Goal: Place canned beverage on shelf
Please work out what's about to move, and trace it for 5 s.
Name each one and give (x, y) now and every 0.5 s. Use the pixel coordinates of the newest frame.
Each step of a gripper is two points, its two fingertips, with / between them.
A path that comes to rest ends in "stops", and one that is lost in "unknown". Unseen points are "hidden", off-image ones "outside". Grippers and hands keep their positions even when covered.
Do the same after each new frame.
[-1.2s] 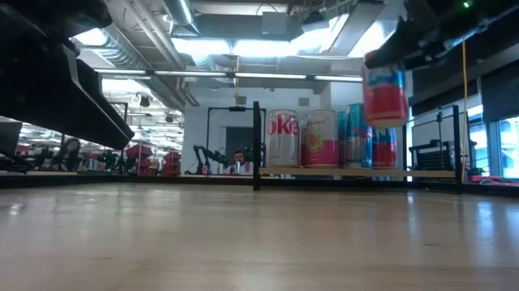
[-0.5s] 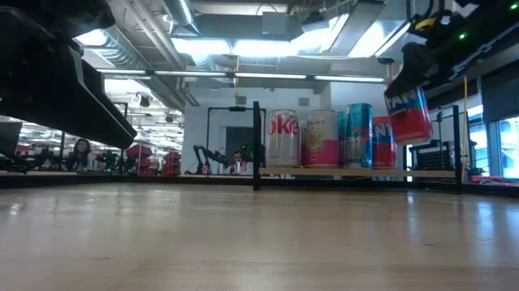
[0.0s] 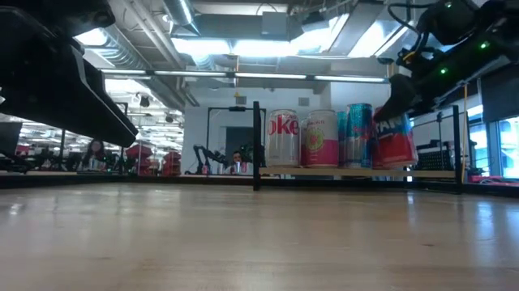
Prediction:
robot's left gripper: (137, 136)/(133, 143) (137, 136)/(133, 142) (137, 136)/(133, 142) (162, 132)/(168, 133) (208, 25)/(207, 22) (168, 76)/(168, 76) (144, 77)/(144, 77) (137, 86)/(137, 86) (127, 74)/(127, 74) (128, 80)/(128, 80) (128, 80)/(128, 80)
robot's right gripper: (378, 117)/(391, 118) (376, 121)/(388, 124) (375, 119)/(391, 121) (364, 63)/(370, 80) (356, 27)/(352, 36) (364, 49)/(363, 50) (396, 66)/(396, 66) (414, 73)/(414, 73) stops

